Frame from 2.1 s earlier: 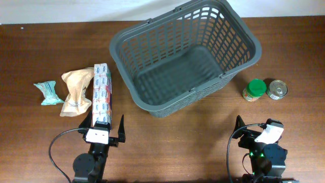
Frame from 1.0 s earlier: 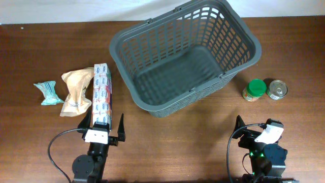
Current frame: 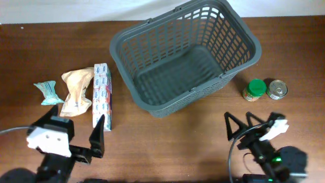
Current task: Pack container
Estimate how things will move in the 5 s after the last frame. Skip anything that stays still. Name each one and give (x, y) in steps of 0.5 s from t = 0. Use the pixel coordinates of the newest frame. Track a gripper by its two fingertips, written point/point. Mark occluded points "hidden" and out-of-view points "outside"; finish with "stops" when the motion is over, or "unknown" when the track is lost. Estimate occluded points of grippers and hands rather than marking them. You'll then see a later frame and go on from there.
grey plastic basket: (185, 57) (185, 57) (185, 57) (185, 57) (185, 57) (186, 56) (188, 53) (191, 50) stops
robot's left gripper: (63, 106)/(103, 114) (82, 88)/(116, 97) (114, 113)/(114, 113) (146, 123)/(146, 123) (164, 121)/(164, 121) (166, 117)/(166, 117) (160, 110)/(160, 110) (147, 95)/(147, 95) (137, 97)/(137, 97) (82, 85)/(91, 86) (71, 85)/(87, 86)
robot's right gripper: (228, 113)/(246, 113) (245, 70)/(274, 69) (252, 43)/(252, 43) (245, 44)/(245, 44) (237, 50)/(237, 50) (241, 56)/(241, 56) (242, 63)/(242, 63) (241, 68)/(241, 68) (240, 54)/(240, 54) (274, 36)/(274, 36) (279, 40)/(279, 40)

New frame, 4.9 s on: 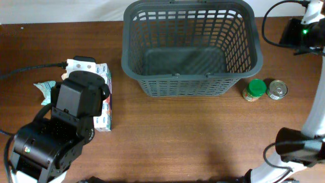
grey plastic basket: (192, 48) (192, 48) (192, 48) (184, 48) (175, 48) stops
long tissue multipack: (102, 97) (102, 97) (102, 97) (102, 97) (102, 97) (102, 97) (102, 97) (102, 97) (102, 97) (95, 84) (72, 44)
robot's left gripper: (71, 84)/(87, 85) (69, 93)/(85, 94) (71, 97)/(86, 99) (73, 100)/(88, 102) (67, 101)/(83, 103) (55, 103)/(72, 100) (81, 95)/(100, 94) (88, 96)/(108, 95) (94, 98)/(112, 98) (101, 95)/(103, 94) (71, 32)/(76, 33)
robot's right gripper: (283, 39)/(283, 39) (268, 34)/(268, 34) (258, 30)/(258, 30) (248, 29)/(248, 29) (246, 26)/(246, 26) (296, 23)/(296, 23) outside outside stops

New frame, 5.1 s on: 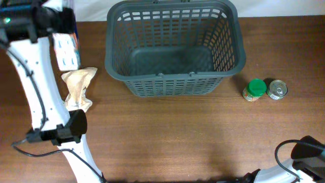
long tissue multipack: (65, 32) (138, 21) (180, 22) (174, 41) (172, 52) stops
tan paper pouch: (78, 91) (78, 91) (78, 91) (78, 91) (78, 91) (78, 91) (78, 91) (78, 91) (78, 91) (78, 91) (76, 73)
robot's left gripper: (64, 18)/(69, 18) (148, 4)/(150, 9) (177, 34)/(177, 38) (177, 43)/(177, 49) (154, 20)/(170, 43) (54, 9)/(92, 22) (44, 78)/(70, 74) (56, 84)/(80, 82) (63, 92)/(85, 89) (71, 95)/(88, 93) (85, 93)/(85, 93)

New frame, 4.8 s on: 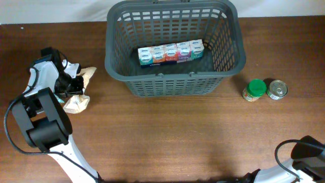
tan paper pouch: (79, 90) (71, 46) (95, 38) (141, 53) (187, 68) stops
small teal packet: (49, 93) hidden hidden hidden (49, 93) (49, 93) (49, 93) (49, 93) (49, 93) (50, 93) (52, 67)
robot's left gripper: (82, 93)/(82, 93) (74, 59)/(74, 59) (123, 4)/(123, 4) (189, 44)/(189, 44) (193, 56)/(196, 68) (142, 11)/(155, 27) (20, 48)/(47, 50) (38, 86)/(59, 80) (46, 94)/(62, 89) (49, 98)/(60, 95) (53, 89)/(53, 88)

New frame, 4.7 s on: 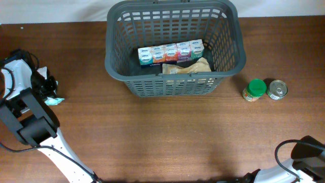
small teal packet: (51, 93) (53, 50) (73, 30) (118, 45) (154, 59) (151, 67) stops
robot's left gripper: (54, 98)/(55, 98) (49, 67)/(49, 66) (89, 9)/(89, 9) (155, 33)/(155, 33) (149, 59)/(149, 59) (145, 52)/(151, 72) (119, 6)/(142, 30) (5, 29)/(43, 29) (14, 63)/(46, 57) stops
robot's right gripper: outside outside outside outside outside outside outside outside outside outside (294, 72)/(315, 89)

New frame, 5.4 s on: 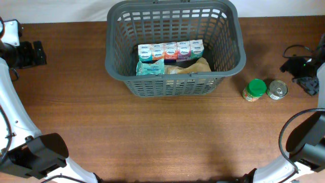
silver tin can: (277, 89) (277, 89) (277, 89) (277, 89) (277, 89) (277, 89) (277, 89) (277, 89) (277, 90) (288, 79) (305, 57)
robot's right gripper: (284, 71)/(304, 88) (274, 77)/(293, 92) (269, 79)/(286, 95) (267, 83)/(284, 99) (268, 84)/(285, 100) (269, 84)/(286, 100) (269, 84)/(285, 100) (270, 86)/(282, 98) (271, 88)/(281, 97) (277, 81)/(288, 90) (300, 20)/(316, 31)

